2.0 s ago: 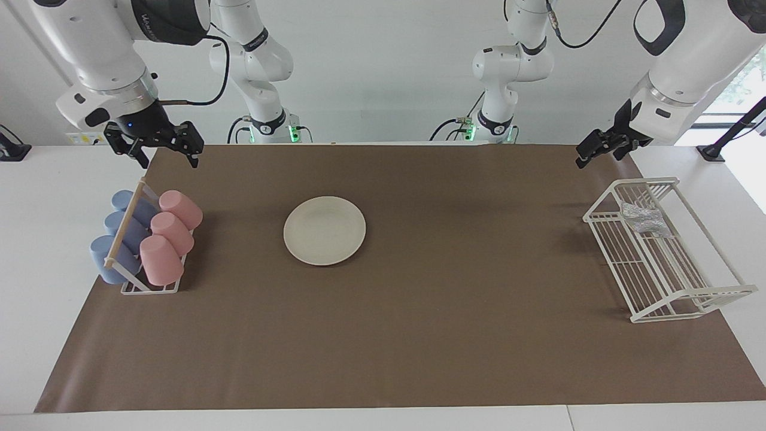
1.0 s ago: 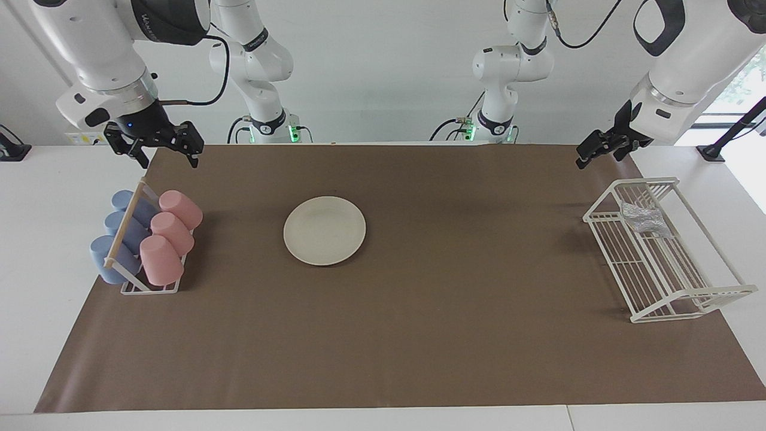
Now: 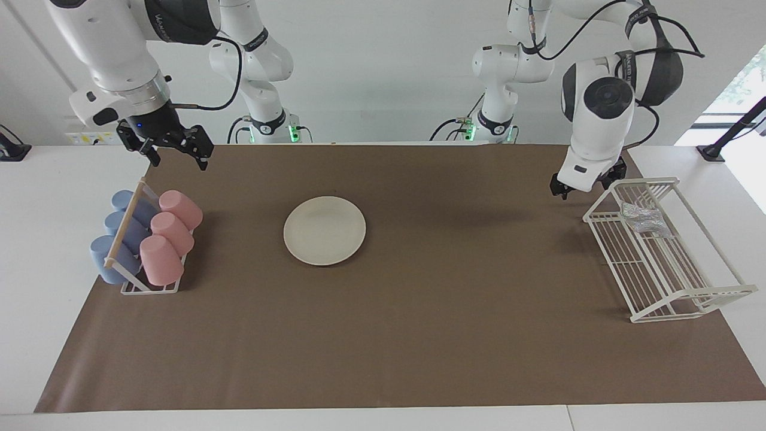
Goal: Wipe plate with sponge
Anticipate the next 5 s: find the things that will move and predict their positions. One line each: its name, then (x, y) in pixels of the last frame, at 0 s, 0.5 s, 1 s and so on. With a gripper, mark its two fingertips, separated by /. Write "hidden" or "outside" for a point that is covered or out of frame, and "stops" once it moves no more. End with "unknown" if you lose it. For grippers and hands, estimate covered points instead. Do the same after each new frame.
silver mesh sponge: (644, 219) (644, 219) (644, 219) (644, 219) (648, 216) (628, 203) (603, 187) (558, 170) (502, 159) (473, 148) (435, 136)
robot's left gripper: (565, 194)/(604, 184) (591, 217)/(631, 206) (606, 221)/(645, 207) (612, 222)/(646, 205) (628, 216)/(633, 214) (631, 208)/(633, 207) (593, 174)/(595, 173) (554, 154)/(554, 154) (512, 142)/(512, 143) (472, 124)/(472, 125) (428, 114)/(428, 116)
robot's right gripper: (158, 164)/(202, 168) (175, 163)/(219, 168) (205, 157)/(244, 165) (252, 151)/(286, 165) (278, 149)/(309, 165) (275, 149)/(306, 166) (286, 145)/(312, 164) (289, 139)/(309, 162) (353, 129)/(369, 153) (366, 129)/(380, 154) (410, 125)/(417, 152)

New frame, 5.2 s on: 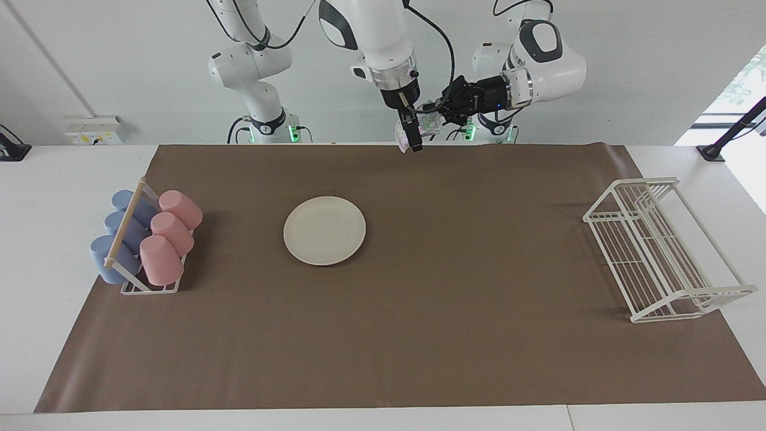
silver mesh sponge: (419, 131) (426, 127) (427, 127) (427, 127) (421, 131) (408, 141) (375, 184) (347, 213) (339, 218) (319, 225) (344, 216)
robot's left gripper: (426, 110)/(426, 111) (433, 108)/(433, 109) (433, 108)/(433, 109) (437, 109)/(437, 111) (436, 109)/(436, 112) (440, 96)/(440, 122) (442, 112)/(450, 135) (461, 137)/(479, 151) (496, 156)/(524, 163) (517, 161)/(546, 164) (517, 161)/(545, 164)
robot's right gripper: (411, 124)/(418, 151) (410, 124)/(418, 151) (415, 120)/(422, 147) (418, 130)/(422, 142) (419, 133)/(421, 137) (402, 149)/(404, 152) (354, 212)/(355, 214) (338, 225)/(339, 227) (311, 236)/(312, 238) (312, 236)/(313, 238) (337, 225)/(339, 227)

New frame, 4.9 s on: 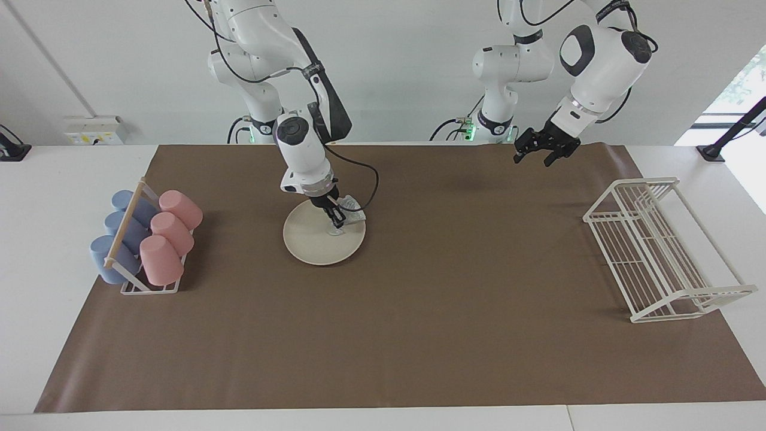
silver mesh sponge: (347, 214) (323, 224) (317, 227) (354, 211) (350, 208) (356, 154) (381, 143) (409, 148) stops
robot's left gripper: (517, 161)/(545, 164) (517, 161)/(546, 164) (518, 162)/(546, 165) (519, 163)/(547, 165) (518, 163)/(546, 166) (510, 160)/(533, 164) (495, 143)/(502, 154) (462, 125)/(465, 143) (425, 140)/(433, 156) (420, 139)/(428, 155) (417, 146)/(418, 149)
robot's right gripper: (338, 225)/(339, 227) (313, 235)/(315, 237) (309, 237)/(311, 238) (346, 222)/(348, 224) (343, 206)/(344, 209) (346, 149)/(348, 152) (387, 150)/(388, 153) (399, 157)/(400, 160) stops

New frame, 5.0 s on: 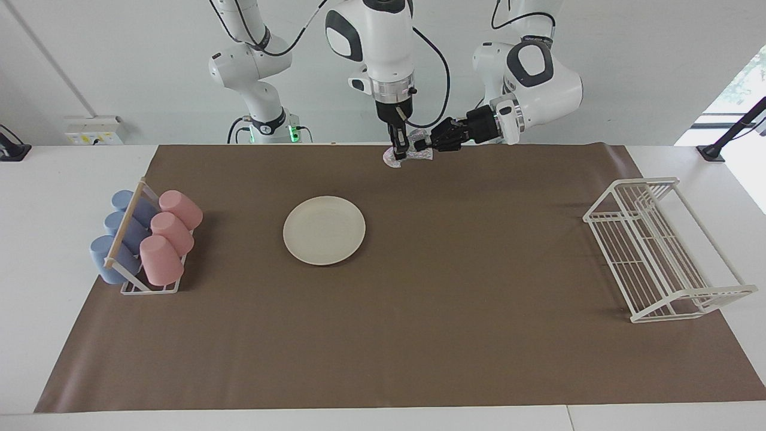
silver mesh sponge: (409, 148) (409, 149) (417, 156) (445, 169) (474, 180) (519, 184) (577, 181) (624, 186) (650, 202) (651, 214) (651, 218)
robot's left gripper: (417, 146)/(418, 149) (418, 148)/(419, 148) (421, 150)/(422, 151) (449, 168)/(450, 168) (489, 182)/(490, 182) (536, 182)/(537, 181) (601, 170)/(602, 169) (637, 173)/(639, 172) (648, 201)/(650, 200) (648, 213)/(650, 213) (647, 215)/(649, 214)
robot's right gripper: (399, 157)/(400, 159) (397, 150)/(401, 161) (347, 145)/(368, 167) (253, 163)/(285, 179) (219, 174)/(259, 177) (194, 177)/(235, 177) (191, 175)/(233, 172) (172, 174)/(215, 173) (168, 172)/(211, 171) stops

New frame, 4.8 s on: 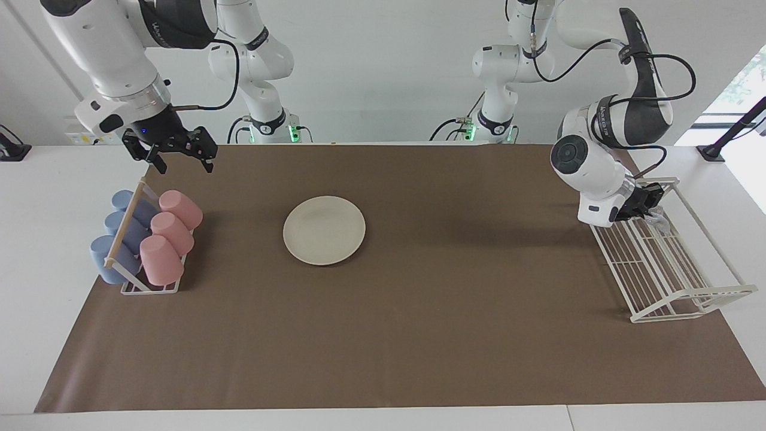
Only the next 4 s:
robot's left gripper: (648, 215)/(650, 214) (646, 216)/(649, 214) (629, 223)/(663, 206) (617, 225)/(654, 205) (608, 220)/(642, 199) (596, 184)/(625, 164) (576, 159)/(610, 150) (592, 138)/(628, 131) (585, 153)/(620, 145)

